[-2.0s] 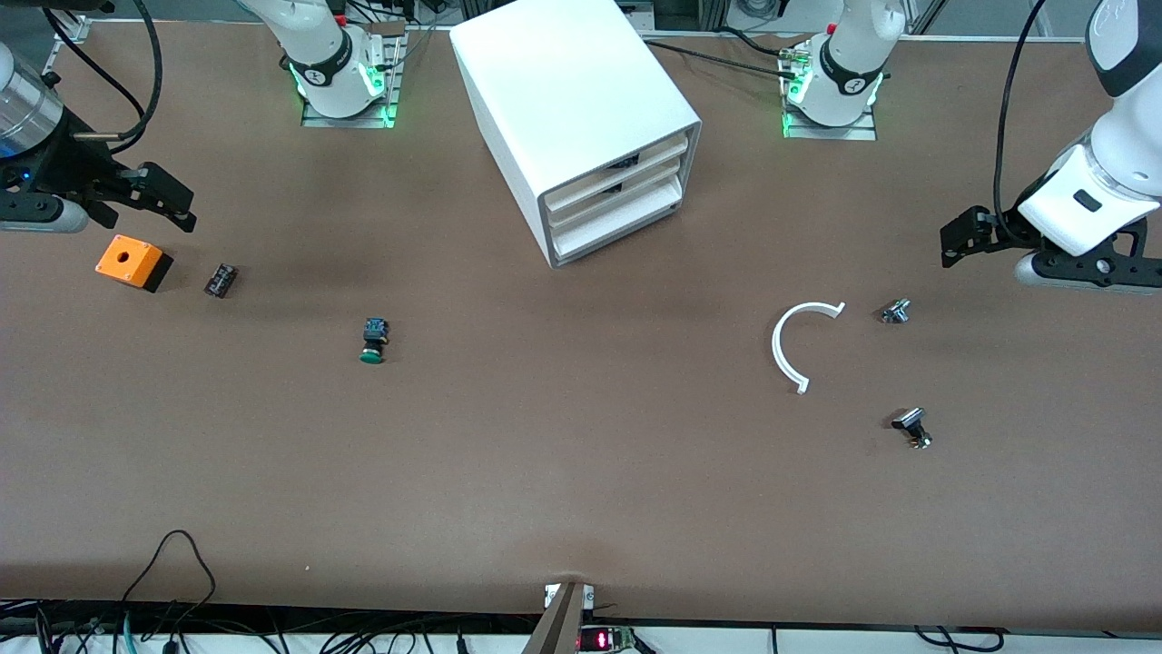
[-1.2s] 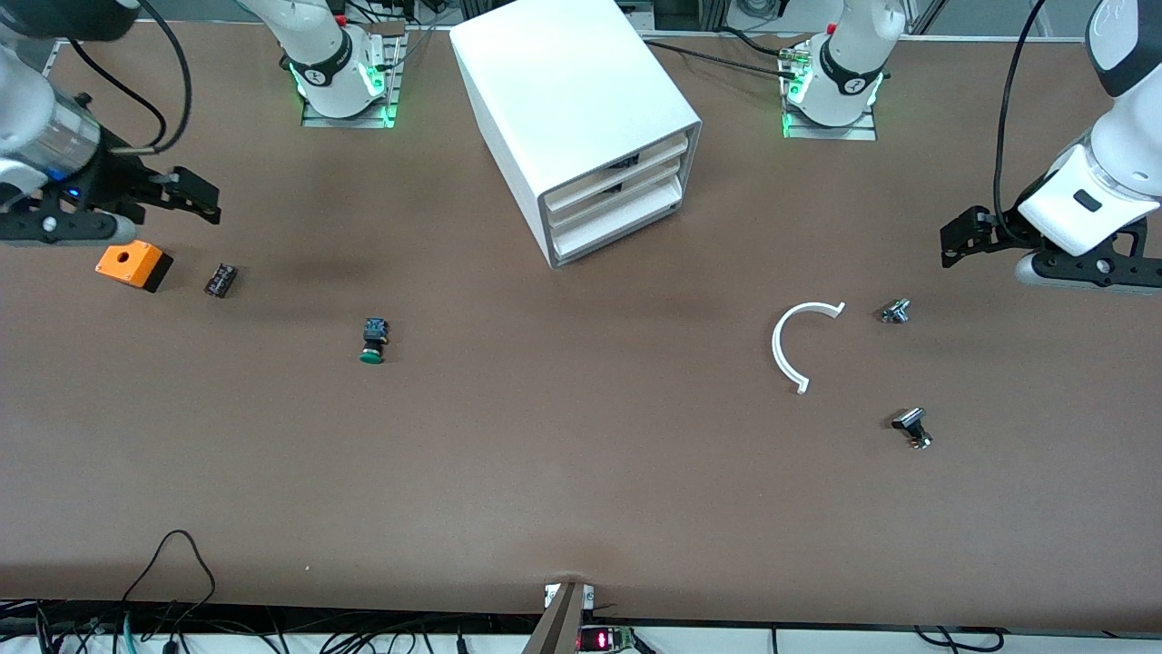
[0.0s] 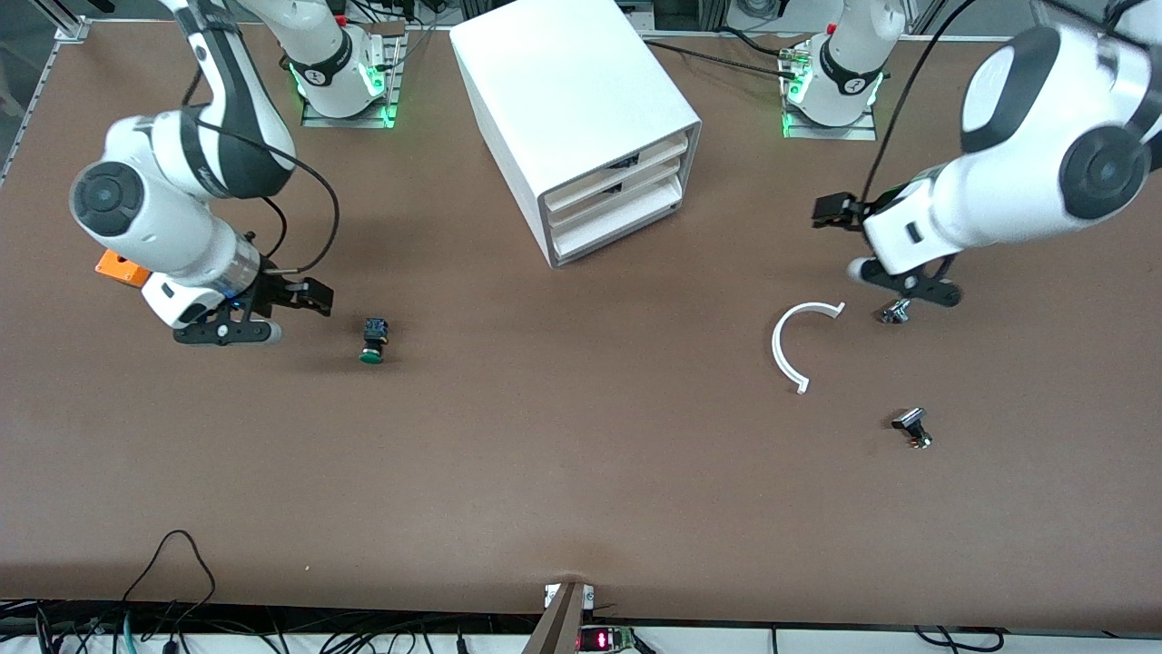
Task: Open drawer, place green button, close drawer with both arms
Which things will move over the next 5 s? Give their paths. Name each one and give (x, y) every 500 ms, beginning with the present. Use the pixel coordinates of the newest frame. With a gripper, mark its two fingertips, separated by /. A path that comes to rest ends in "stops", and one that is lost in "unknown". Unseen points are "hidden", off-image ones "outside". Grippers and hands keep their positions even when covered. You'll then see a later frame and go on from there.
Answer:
green push button: (374, 340) (374, 340) (374, 340) (374, 340) (375, 342) (375, 344) (384, 343) (449, 329) (519, 316) (593, 301) (635, 285)
white drawer: (599, 189) (599, 189) (599, 189) (599, 189) (599, 189) (599, 189) (601, 193) (618, 220) (631, 242) stops
robot's left gripper: (819, 222)/(876, 239) (712, 246)/(757, 266) (659, 246)/(687, 266) (645, 233)/(661, 254) (636, 215)/(645, 236) (623, 206)/(629, 222) (627, 218)/(628, 220) (643, 246)/(644, 248) (655, 272)/(656, 275) (666, 283)/(674, 297) (701, 301)/(718, 316)
robot's right gripper: (270, 312)/(325, 311) (320, 326)/(368, 325) (345, 335)/(390, 333) (363, 335)/(387, 334) (369, 334)/(389, 334) (366, 330)/(386, 337) (381, 322)/(400, 336) (440, 308)/(456, 325) (529, 297)/(542, 317) (603, 286)/(612, 307) (647, 272)/(654, 291)

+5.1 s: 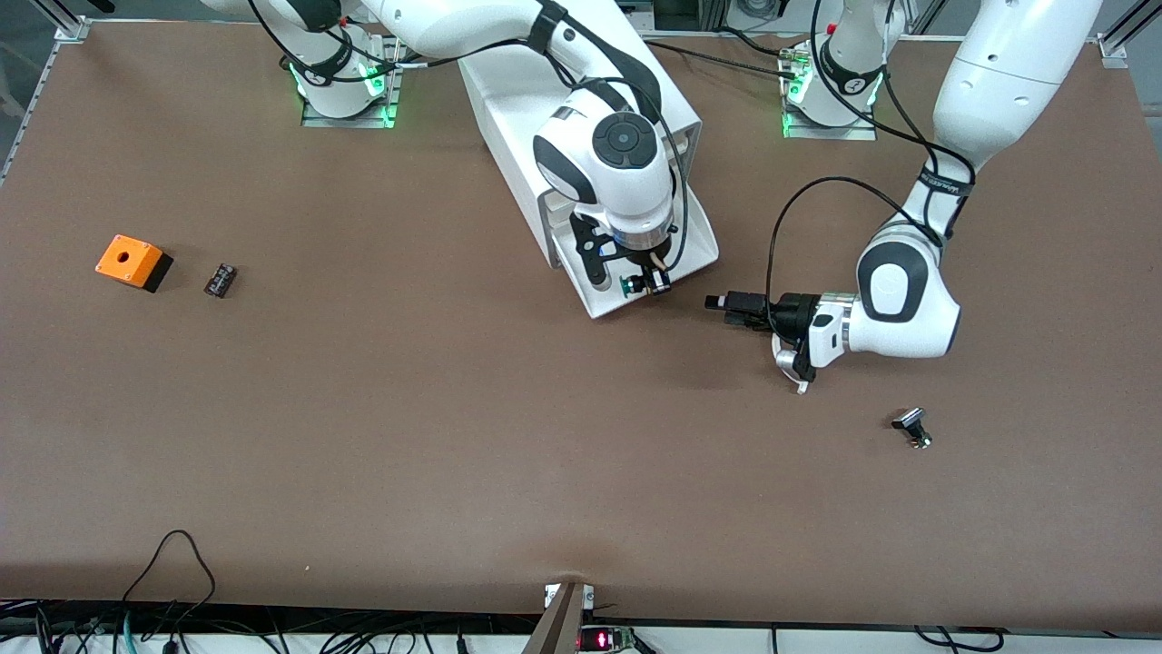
green push button: (641, 283) (646, 281) (647, 279) (648, 278) (648, 278) (643, 269) (629, 244) (617, 226) (608, 213) stops
white drawer: (634, 245) (634, 245) (634, 245) (634, 245) (634, 245) (629, 237) (615, 214) (606, 200) (599, 189) stops
robot's left gripper: (705, 304)/(723, 318) (740, 310)/(773, 319) (764, 317)/(807, 319) (739, 333)/(785, 323) (684, 326)/(728, 312) (649, 288)/(694, 274) (637, 259)/(681, 248) (620, 234)/(664, 223) (618, 225)/(662, 213) (683, 276)/(732, 267) (776, 316)/(833, 316)
robot's right gripper: (650, 270)/(656, 290) (654, 266)/(661, 287) (646, 261)/(659, 306) (576, 295)/(600, 343) (449, 313)/(487, 358) (309, 321)/(363, 349) (184, 299)/(243, 309) (152, 225)/(220, 229) (149, 197)/(218, 201) (145, 198)/(215, 202) (131, 229)/(204, 231)

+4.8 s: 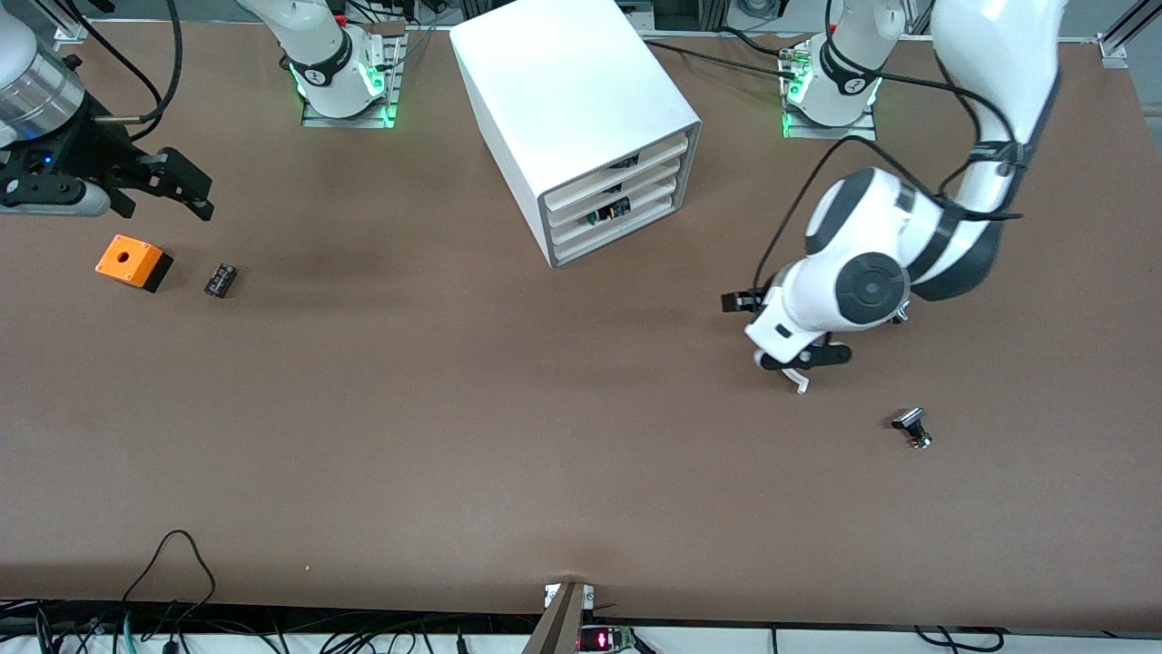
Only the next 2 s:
robot's left gripper: (735, 302)/(789, 297) (837, 335)/(898, 340) (906, 313)/(978, 316) (942, 306)/(1012, 307) (936, 247)/(1007, 249)

